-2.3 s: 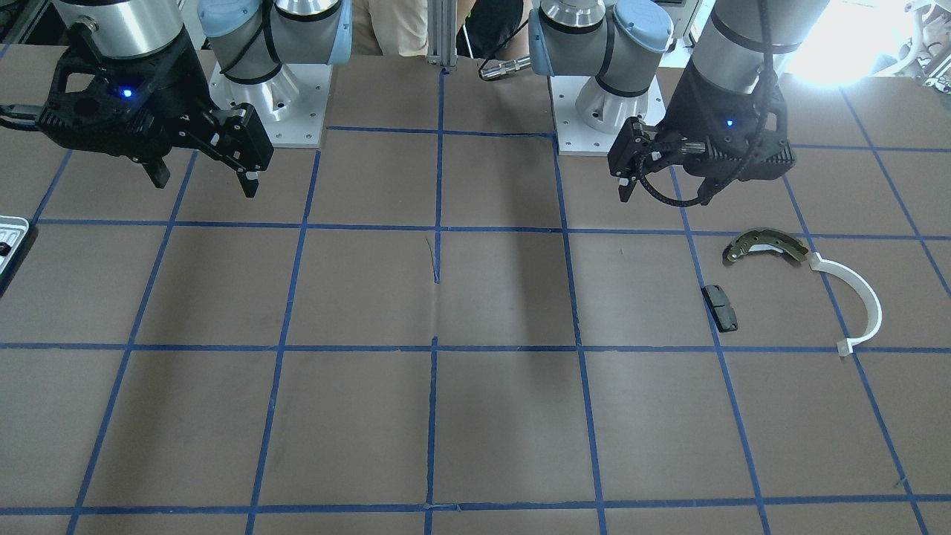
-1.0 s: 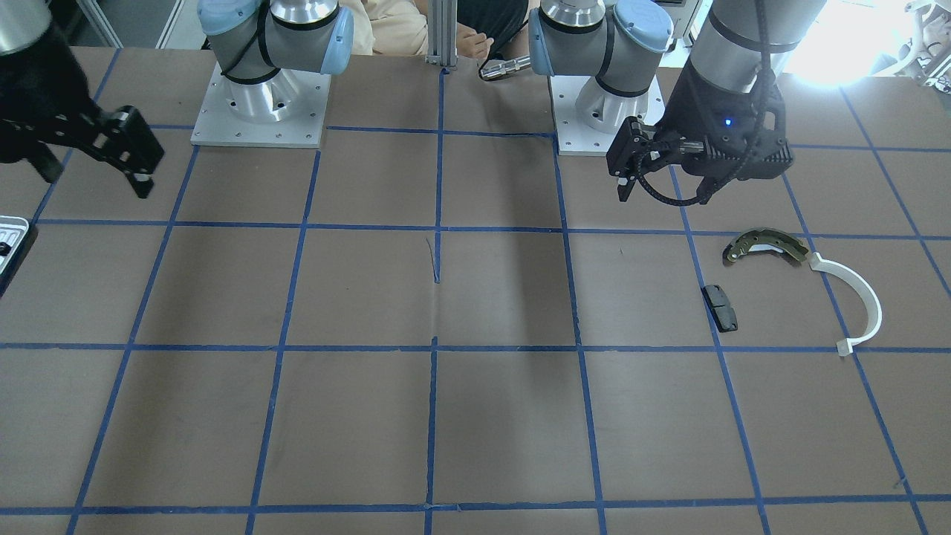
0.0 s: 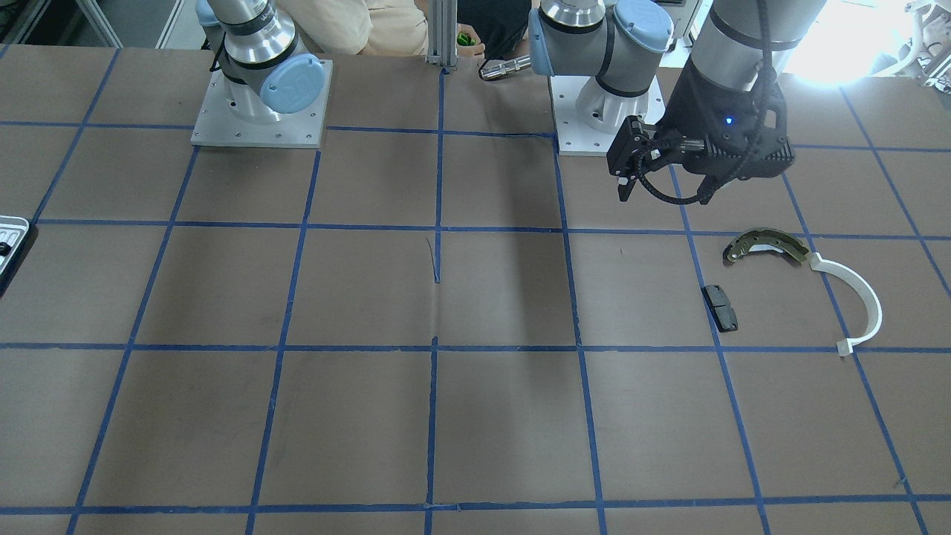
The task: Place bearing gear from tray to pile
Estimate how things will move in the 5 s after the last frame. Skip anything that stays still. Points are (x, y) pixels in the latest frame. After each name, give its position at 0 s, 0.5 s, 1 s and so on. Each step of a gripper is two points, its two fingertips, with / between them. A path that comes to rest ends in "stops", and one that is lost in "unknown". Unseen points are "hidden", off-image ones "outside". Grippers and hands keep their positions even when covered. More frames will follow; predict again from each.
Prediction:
robot's right gripper: outside outside (11, 239)/outside (18, 239)/outside (14, 238)/outside (4, 244)/outside outside (49, 215)/(33, 220) (189, 232)/(173, 235) (355, 276)/(341, 276) (447, 309)/(432, 308)

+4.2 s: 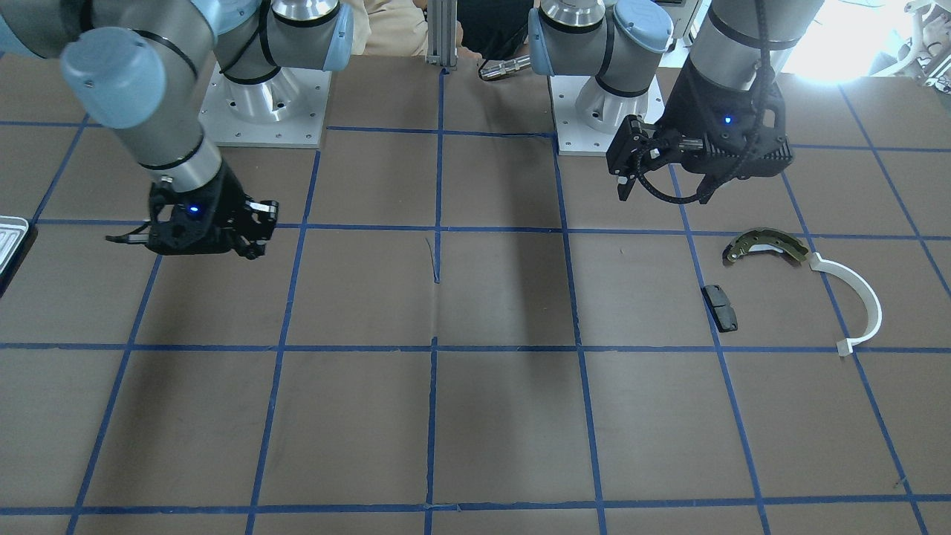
robot's left gripper: (695, 200)/(623, 197) (695, 199)/(623, 196) (695, 199)/(623, 195) (693, 210)/(622, 208) (613, 265)/(545, 262) (532, 313)/(470, 309) (488, 334)/(434, 331) (473, 333)/(422, 330) (463, 336)/(431, 334) (460, 340)/(447, 340) (549, 346)/(535, 345)
robot's right gripper: (263, 250)/(247, 251) (415, 293)/(401, 292) (449, 311)/(421, 310) (329, 281)/(267, 283) (90, 247)/(18, 257) outside outside outside outside outside (81, 235)/(66, 236)

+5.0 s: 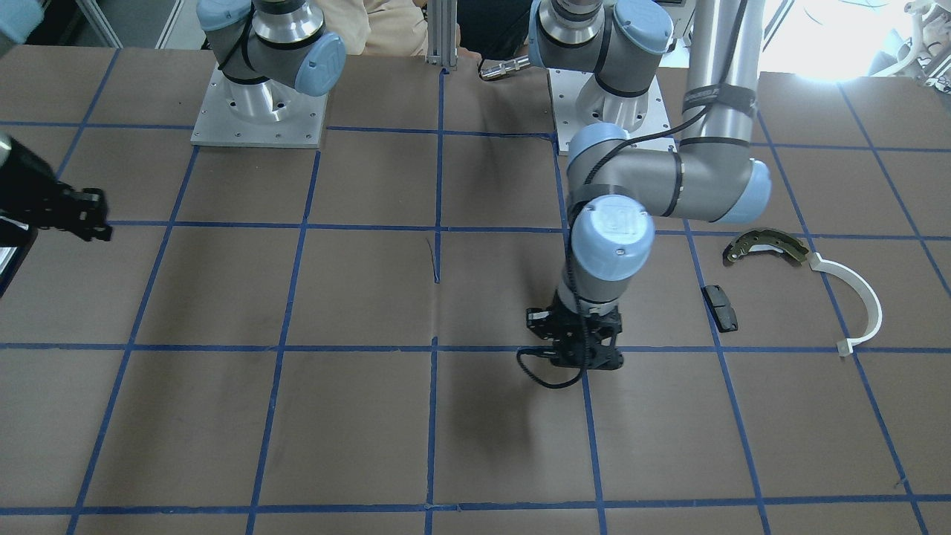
robot's left gripper: (560, 344)/(547, 343) (651, 327)/(639, 326) (717, 325)/(704, 323) (777, 324)/(763, 323) (796, 332)/(754, 326) (708, 350)/(649, 341) (560, 323)/(503, 323) (476, 308)/(422, 311) (460, 313)/(409, 319) (451, 316)/(409, 322) (437, 323)/(424, 325)
robot's right gripper: (98, 235)/(83, 235) (277, 260)/(263, 259) (396, 305)/(383, 303) (426, 316)/(413, 315) (402, 328)/(351, 322) (257, 267)/(191, 258) (229, 201)/(156, 191) (224, 196)/(147, 186) (241, 194)/(162, 189) stops

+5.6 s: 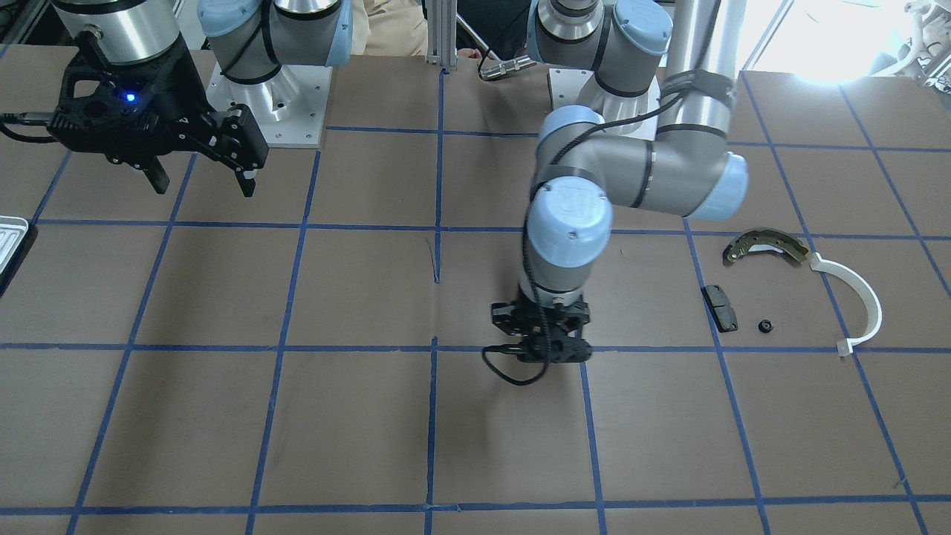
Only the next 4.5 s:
robot's left gripper: (541, 338)/(526, 338) (715, 335)/(700, 332) (816, 322)/(803, 319) (806, 316)/(793, 313) (789, 317)/(777, 314) (792, 320)/(771, 315) (809, 328)/(769, 319) (762, 311)/(710, 306) (689, 241)/(631, 241) (680, 193)/(610, 191)

